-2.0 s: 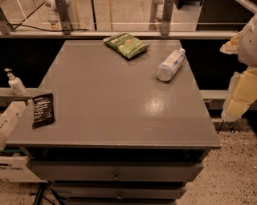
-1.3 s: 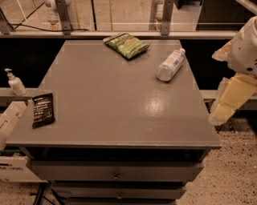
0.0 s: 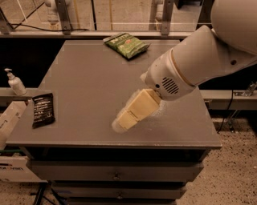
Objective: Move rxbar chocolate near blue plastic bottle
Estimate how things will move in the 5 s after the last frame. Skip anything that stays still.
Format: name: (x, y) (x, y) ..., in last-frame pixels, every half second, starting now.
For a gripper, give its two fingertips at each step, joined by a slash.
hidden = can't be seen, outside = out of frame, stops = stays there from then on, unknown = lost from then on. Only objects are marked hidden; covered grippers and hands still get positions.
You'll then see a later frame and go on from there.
robot gripper: (116, 130)/(118, 121) (110, 133)/(113, 124) (104, 137)/(107, 127) (75, 138)/(80, 127) (53, 138)/(58, 127) (40, 143)/(46, 132) (25, 144)/(33, 133) (26, 131)/(32, 122) (35, 115)/(39, 111) (40, 114)/(44, 110) (45, 113)/(49, 109)

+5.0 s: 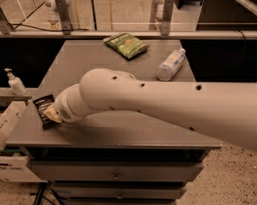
black rxbar chocolate bar: (48, 112) (55, 110) (55, 110) (55, 110) (55, 110) (55, 109) (54, 107) (56, 108) (61, 106) (78, 102) (102, 98)
robot gripper: (45, 113)/(49, 109) (49, 114)/(54, 109) (43, 122)/(49, 113) (41, 130)/(48, 120) (39, 131)/(46, 122) (45, 127)/(51, 120) (57, 118)/(60, 115) (60, 117)/(62, 114) (69, 111)/(71, 108) (90, 103)/(92, 101) (115, 99)/(116, 97)

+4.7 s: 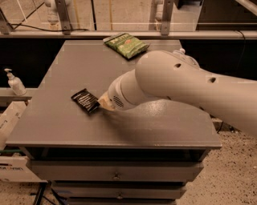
black rxbar chocolate bar: (86, 101) (111, 97) (131, 92) (147, 88) (155, 87) (160, 88) (163, 91) (165, 94) stops
robot gripper: (98, 102)/(100, 99) (123, 98)/(125, 95) (144, 91)/(145, 89) (160, 85)/(161, 82) (168, 84)/(169, 82) (173, 86)/(174, 83) (174, 93)/(175, 89) (171, 102)/(171, 97) (167, 106)/(167, 100) (166, 108)/(167, 102) (173, 107)/(174, 101)

